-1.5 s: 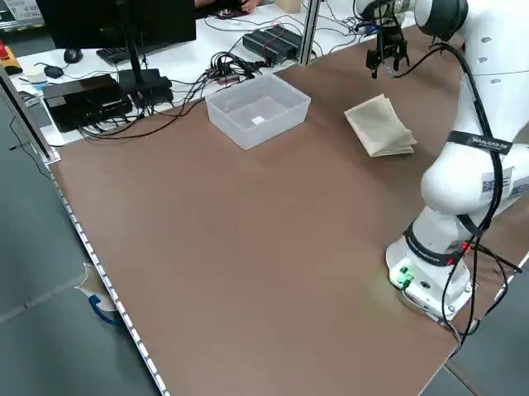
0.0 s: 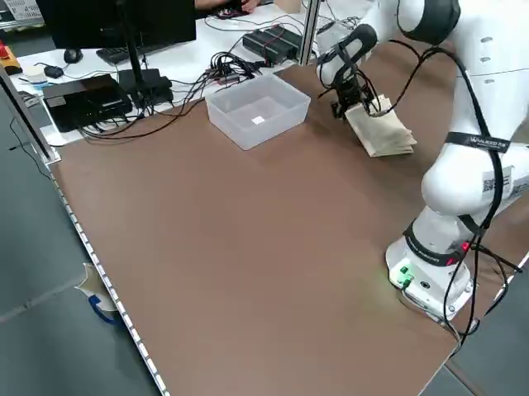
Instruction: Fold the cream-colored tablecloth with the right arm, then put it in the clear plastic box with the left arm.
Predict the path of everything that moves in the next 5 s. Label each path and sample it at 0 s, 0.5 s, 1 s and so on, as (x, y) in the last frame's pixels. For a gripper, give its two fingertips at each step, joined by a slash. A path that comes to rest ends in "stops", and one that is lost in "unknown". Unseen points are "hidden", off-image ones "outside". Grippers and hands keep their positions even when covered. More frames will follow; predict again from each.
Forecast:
cream-colored folded tablecloth: (380, 127) (381, 127) (381, 127) (383, 128) (385, 128) (383, 126) (377, 118) (370, 110) (346, 98) (318, 85) (294, 85)
black robot gripper: (345, 121)/(369, 113) (349, 127)/(371, 117) (354, 134)/(374, 120) (360, 131)/(374, 122) (366, 129)/(374, 124) (368, 122)/(373, 120) (363, 109)/(368, 106) (359, 95)/(363, 93) (338, 80)/(342, 78) (312, 65)/(317, 64) (292, 68)/(295, 67)

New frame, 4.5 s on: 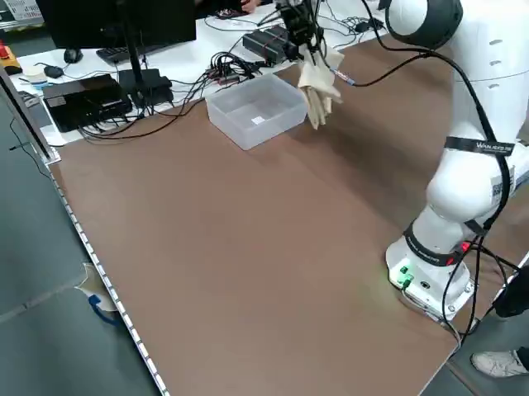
cream-colored folded tablecloth: (318, 85) (294, 85) (277, 88) (271, 95) (265, 102) (261, 105) (258, 106) stops
black robot gripper: (312, 65)/(317, 64) (292, 68)/(295, 67) (277, 73)/(280, 72) (271, 82)/(274, 81) (265, 91)/(268, 91) (258, 78)/(270, 82) (250, 58)/(273, 69) outside outside outside (307, 16)/(335, 20)

